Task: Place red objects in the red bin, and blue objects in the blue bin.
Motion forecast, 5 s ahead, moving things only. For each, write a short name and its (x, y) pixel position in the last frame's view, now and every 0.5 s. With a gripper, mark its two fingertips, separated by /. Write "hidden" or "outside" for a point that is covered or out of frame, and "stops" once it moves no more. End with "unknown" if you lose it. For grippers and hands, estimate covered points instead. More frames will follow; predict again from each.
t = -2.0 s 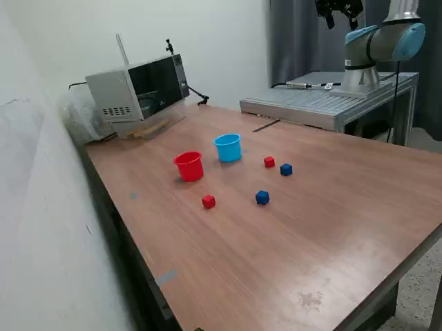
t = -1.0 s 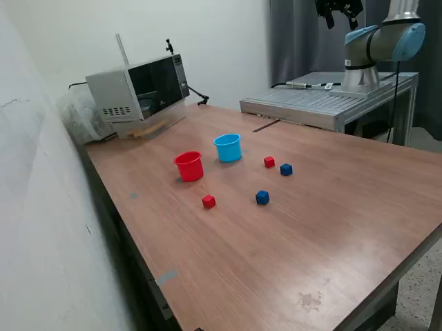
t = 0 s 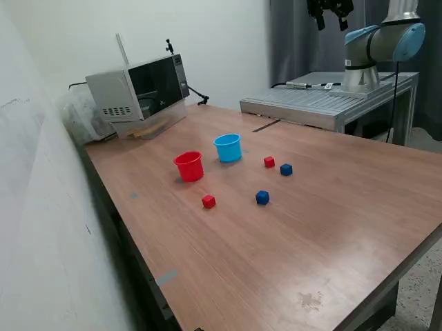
blue cube: (286, 170) (286, 170) (286, 170) (286, 170) (286, 170) (286, 170) (283, 168) (279, 167) (249, 134) (218, 119) (222, 125)
gripper: (322, 30)/(343, 30) (299, 51)/(319, 50) (285, 90)/(308, 90) (283, 132)/(305, 134) (283, 155)/(305, 160) (281, 161)/(301, 168) (278, 164)/(298, 172) (281, 169)/(281, 169) (251, 139)/(251, 139) (218, 122)/(218, 122) (220, 127)/(220, 127)

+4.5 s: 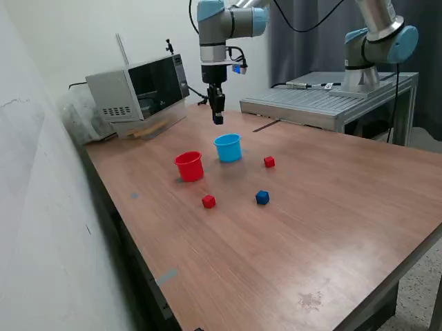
blue cube: (218, 119) (222, 125) (227, 130) hidden hidden hidden hidden hidden hidden hidden hidden
blue cube: (262, 197) (262, 197) (262, 197) (262, 197) (262, 197) (262, 197) (262, 197) (262, 197) (262, 197) (258, 193) (246, 173)
gripper: (218, 122)/(218, 122) (220, 127)/(220, 127) (226, 132)/(226, 132) (222, 122)/(229, 132) (228, 119)/(247, 122) (254, 153)/(283, 155) (265, 186)/(295, 191) (255, 186)/(283, 193) (249, 189)/(276, 197) (259, 198)/(259, 198) (243, 171)/(243, 171)

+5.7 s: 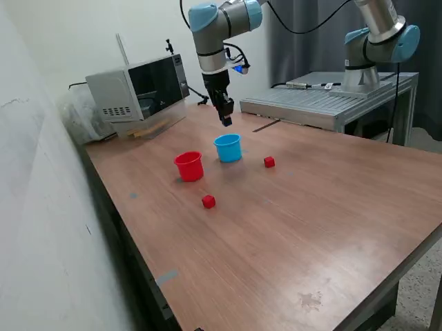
blue cube: (227, 121) (226, 121) (229, 137) hidden hidden hidden hidden hidden hidden hidden hidden
red cube: (269, 162) (269, 162) (269, 162) (269, 162) (269, 162) (269, 162) (269, 162) (269, 162) (269, 162) (269, 162) (256, 154)
gripper: (226, 122)/(226, 122) (225, 121)/(225, 121) (225, 123)/(225, 123) (222, 117)/(231, 128) (251, 120)/(261, 129) (274, 131)/(286, 138) (273, 145)/(285, 153) (267, 151)/(277, 160) (266, 153)/(277, 162) (273, 163)/(273, 163) (263, 158)/(263, 158)

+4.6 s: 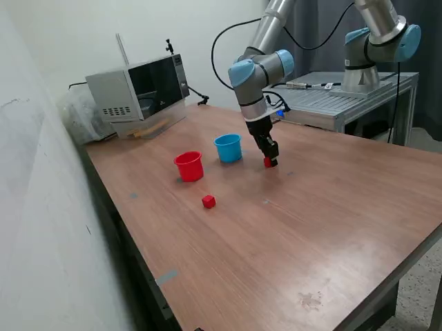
red cube: (269, 162) (253, 152) (227, 143) (201, 134) (184, 138) hidden hidden hidden hidden hidden hidden
gripper: (273, 164)/(273, 164) (257, 154)/(257, 154) (227, 133)/(227, 133) (203, 133)/(203, 133) (188, 143)/(188, 143) (186, 148)/(186, 148) (181, 136)/(186, 146) (185, 144)/(200, 151) (193, 177)/(211, 185) (196, 192)/(214, 201) (199, 194)/(217, 203)

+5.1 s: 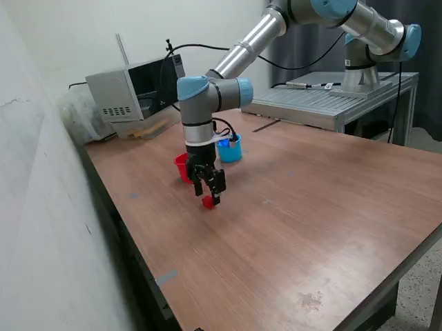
red cube: (209, 201) (210, 202) (196, 169) (182, 137) hidden hidden hidden hidden hidden hidden hidden
gripper: (206, 200)/(212, 203) (212, 204)/(212, 204) (191, 166)/(191, 166) (184, 138)/(184, 138) (188, 141)/(188, 141) (191, 150)/(191, 150) (188, 134)/(195, 146) (224, 93)/(236, 101) (280, 63)/(296, 69) (321, 46)/(341, 51) (327, 43)/(347, 48)

